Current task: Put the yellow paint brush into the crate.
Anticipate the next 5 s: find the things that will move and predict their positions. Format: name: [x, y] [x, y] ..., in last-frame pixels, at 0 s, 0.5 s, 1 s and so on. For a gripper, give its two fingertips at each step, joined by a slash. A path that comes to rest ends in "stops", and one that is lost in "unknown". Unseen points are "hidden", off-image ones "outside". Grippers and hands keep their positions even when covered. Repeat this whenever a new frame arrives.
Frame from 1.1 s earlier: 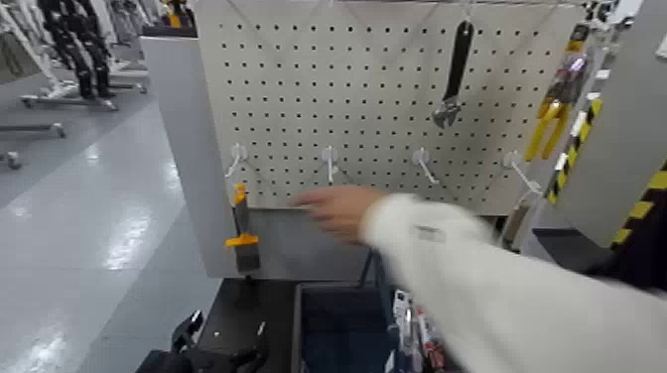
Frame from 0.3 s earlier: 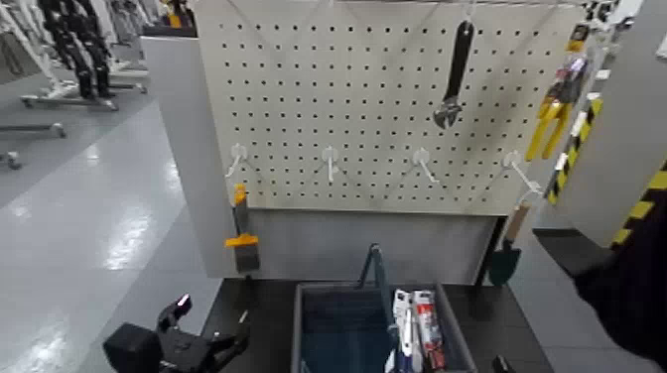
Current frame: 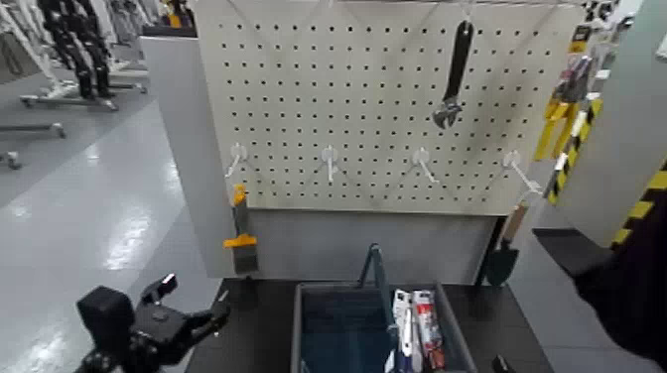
yellow and gray paint brush: [243, 232] [243, 232] [243, 232] [243, 232] [243, 232] [243, 232] [243, 233] [247, 235] [252, 230] [266, 222] [300, 228]
robot's left gripper: [175, 282]/[228, 298] [168, 251]/[211, 270] [174, 228]/[210, 249] [201, 213]/[231, 235] [222, 208]/[248, 231] [239, 205]/[261, 224] [254, 209]/[260, 214] [255, 212]/[257, 213] [260, 204]/[262, 205] [272, 195]/[274, 196] [302, 190]/[304, 191]

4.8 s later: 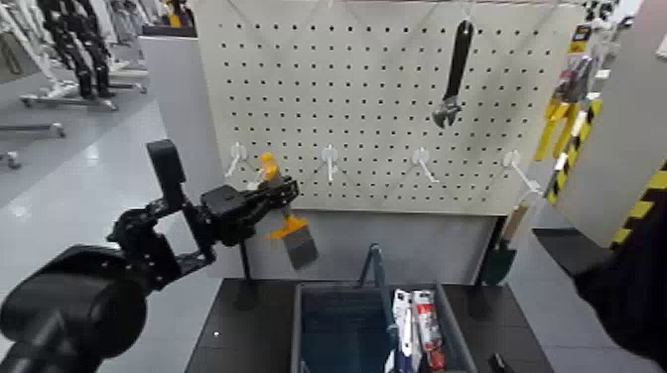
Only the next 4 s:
yellow and gray paint brush: [288, 215] [319, 248] [328, 286] [331, 310] [330, 324] [328, 338] stops
robot's left gripper: [291, 185]/[293, 186] [316, 212]/[318, 213] [328, 254]/[329, 255] [344, 277]/[346, 278] [338, 285]/[353, 286] [311, 270]/[344, 275] [281, 247]/[324, 262] [240, 254]/[291, 273] [213, 301]/[271, 316]

